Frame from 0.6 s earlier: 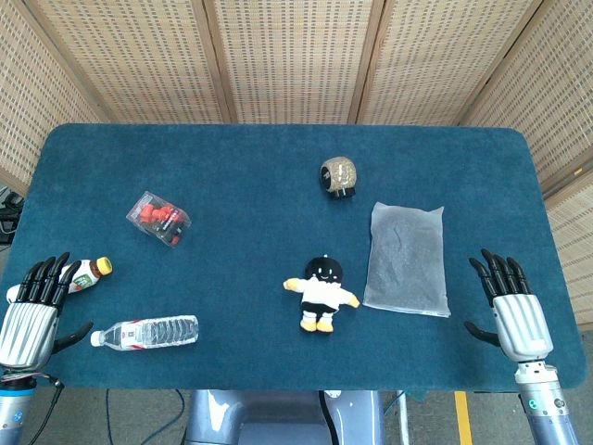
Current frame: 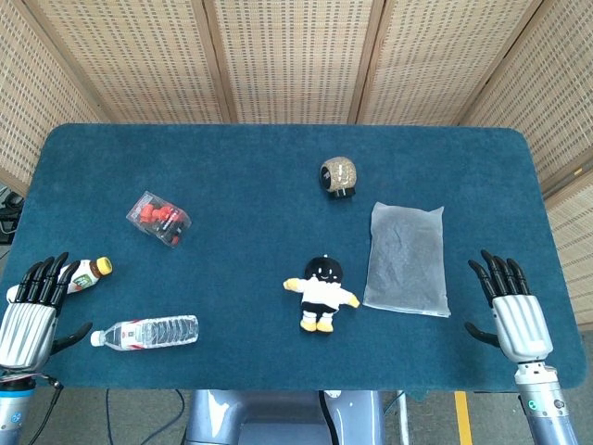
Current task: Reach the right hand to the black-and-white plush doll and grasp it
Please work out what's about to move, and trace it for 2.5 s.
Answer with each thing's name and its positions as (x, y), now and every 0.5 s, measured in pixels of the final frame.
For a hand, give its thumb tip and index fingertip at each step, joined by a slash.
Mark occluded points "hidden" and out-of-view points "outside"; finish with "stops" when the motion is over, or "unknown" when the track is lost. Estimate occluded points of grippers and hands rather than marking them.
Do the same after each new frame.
left hand: (91, 324)/(80, 262) (93, 324)/(81, 262) (88, 320)/(74, 257) (83, 316)/(67, 252) stops
right hand: (465, 323)/(469, 261) (456, 321)/(455, 268) (395, 299)/(387, 258) (328, 296)/(318, 262) (307, 302)/(294, 259) (302, 304)/(291, 260)

